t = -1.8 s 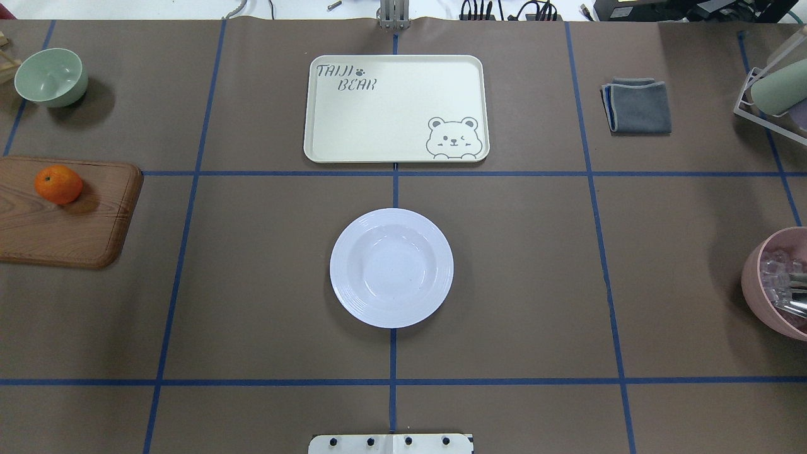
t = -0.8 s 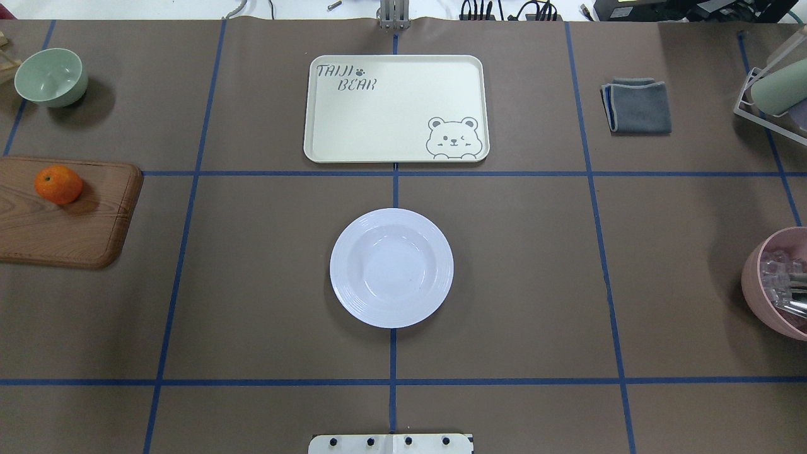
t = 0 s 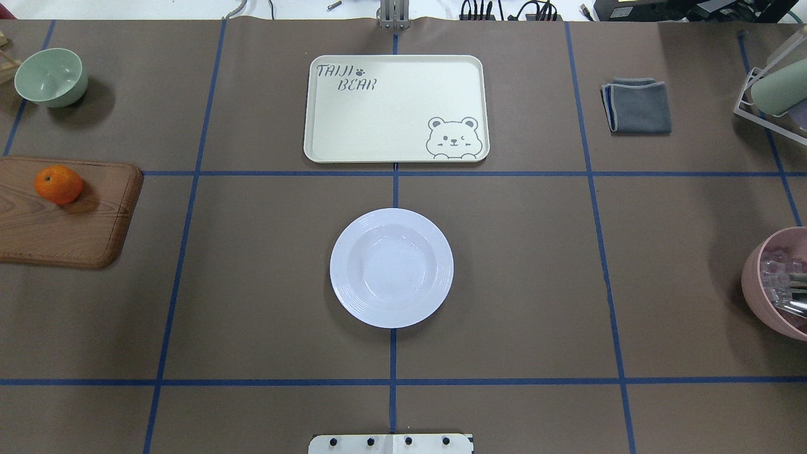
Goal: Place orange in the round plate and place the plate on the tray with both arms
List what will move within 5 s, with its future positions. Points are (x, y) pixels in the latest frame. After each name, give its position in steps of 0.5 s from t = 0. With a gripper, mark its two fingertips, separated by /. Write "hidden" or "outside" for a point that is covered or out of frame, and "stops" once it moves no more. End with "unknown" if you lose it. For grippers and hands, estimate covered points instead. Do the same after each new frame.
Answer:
orange: (58, 184) (58, 184) (58, 184) (58, 184) (58, 184) (58, 184) (58, 184) (58, 184) (58, 184) (59, 185) (78, 174)
robot's left gripper: outside outside outside outside outside outside/(44, 169) (19, 168)/(63, 171) (31, 174)/(75, 178) (33, 181)/(77, 185) (42, 187)/(83, 192) (53, 184)/(87, 187)

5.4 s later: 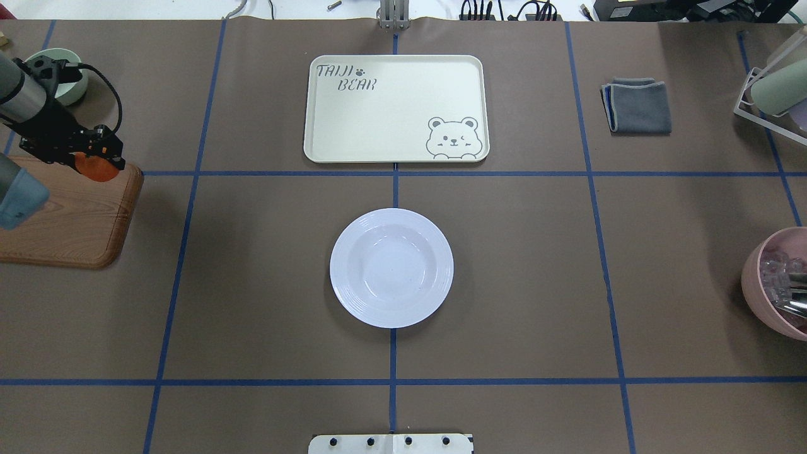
orange: (97, 161) (210, 187) (315, 216) (359, 233) (375, 243) (384, 252) (392, 261) stops
robot's left gripper: (88, 170)/(123, 168) (202, 198)/(238, 187) (298, 225)/(335, 213) (348, 241)/(384, 228) (363, 264)/(398, 252) (371, 271)/(406, 260) (374, 270)/(409, 259) (373, 271)/(410, 259) (370, 269)/(415, 255) (348, 253)/(396, 236) (311, 228)/(359, 208)
robot's right gripper: outside outside outside outside outside outside outside outside outside (804, 173)/outside (719, 160)/(757, 168)

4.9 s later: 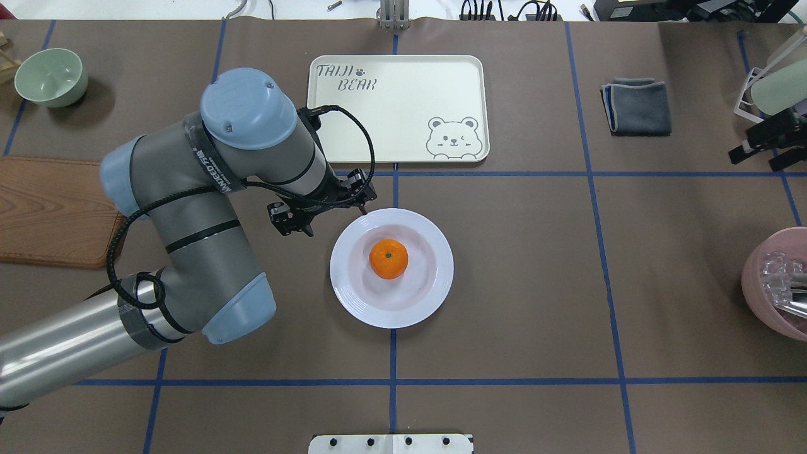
orange: (388, 259) (388, 259) (388, 259) (388, 259) (388, 259) (388, 259) (388, 259) (382, 254) (369, 243) (361, 222) (359, 190)
round white plate: (391, 267) (391, 267) (391, 267) (391, 267) (391, 267) (391, 267) (390, 267) (385, 264) (374, 256) (366, 237) (363, 205)
robot's left gripper: (313, 230)/(362, 211) (288, 210)/(336, 190) (274, 199)/(323, 179) (269, 195)/(317, 176) (264, 194)/(312, 175) stops
robot's right gripper: (731, 160)/(770, 167) (615, 178)/(653, 191) (528, 216)/(561, 236) (478, 233)/(504, 260) (452, 245)/(474, 272) (439, 254)/(461, 280) (429, 260)/(451, 285) (419, 261)/(438, 283) (416, 266)/(420, 271) (411, 254)/(412, 256) (412, 235)/(413, 237)

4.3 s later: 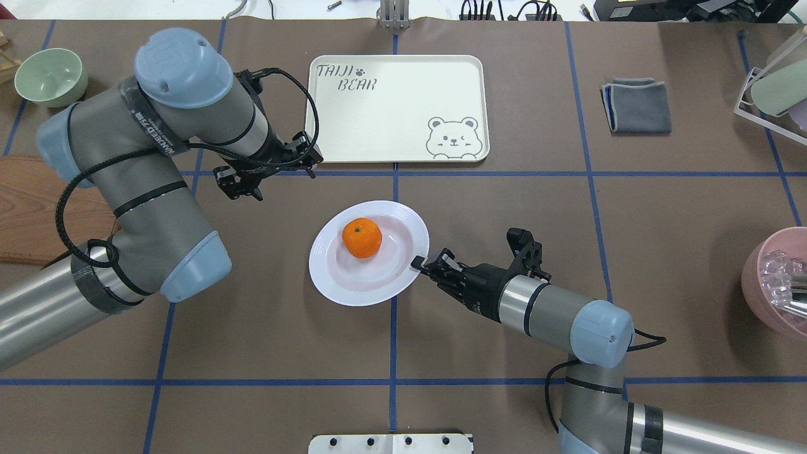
orange: (362, 237) (360, 206) (359, 174) (357, 143) (374, 119) (391, 95) (400, 83) stops
round white plate: (368, 252) (364, 220) (361, 189) (357, 157) (372, 131) (387, 105) (395, 93) (393, 97) stops
robot's left gripper: (262, 195)/(310, 175) (262, 195)/(310, 175) (257, 192)/(305, 171) (220, 204)/(272, 181) (208, 204)/(260, 180) (207, 203)/(259, 179) (207, 202)/(260, 178) (208, 201)/(261, 178) (206, 201)/(258, 178) (180, 184)/(234, 171) (119, 159)/(175, 158)
robot's right gripper: (414, 262)/(415, 263) (411, 245)/(411, 247) (410, 221)/(410, 222) (390, 179)/(390, 180) (398, 123)/(398, 125) (406, 114)/(406, 116) (409, 114)/(409, 121) (401, 109)/(403, 149) (415, 141)/(427, 181) (440, 162)/(471, 189) (528, 137)/(566, 152)

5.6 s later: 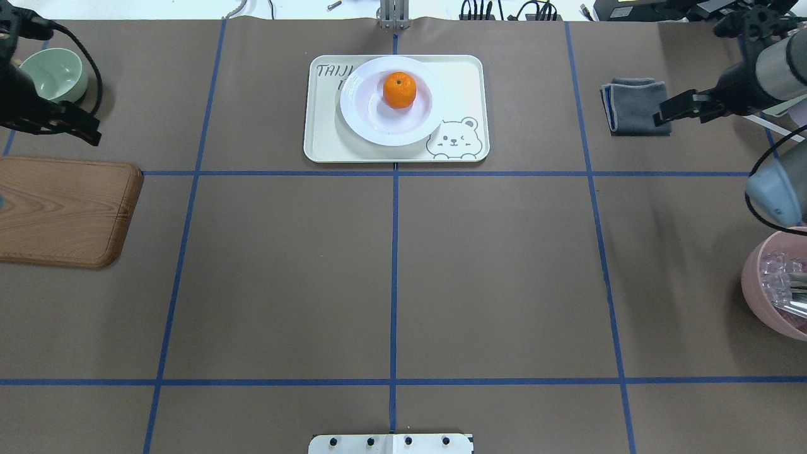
robot's left gripper: (40, 130)/(95, 141) outside/(6, 137) outside outside outside outside outside outside outside outside outside
robot's right gripper: (656, 122)/(699, 118) (757, 117)/(799, 105) (806, 127)/outside outside outside outside outside outside outside outside outside

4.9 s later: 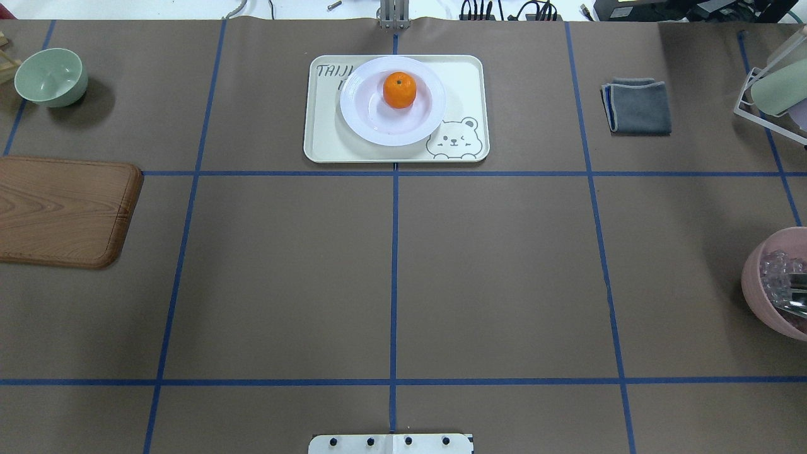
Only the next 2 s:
robot's right gripper: outside (806, 150)/outside (799, 149)/outside stops

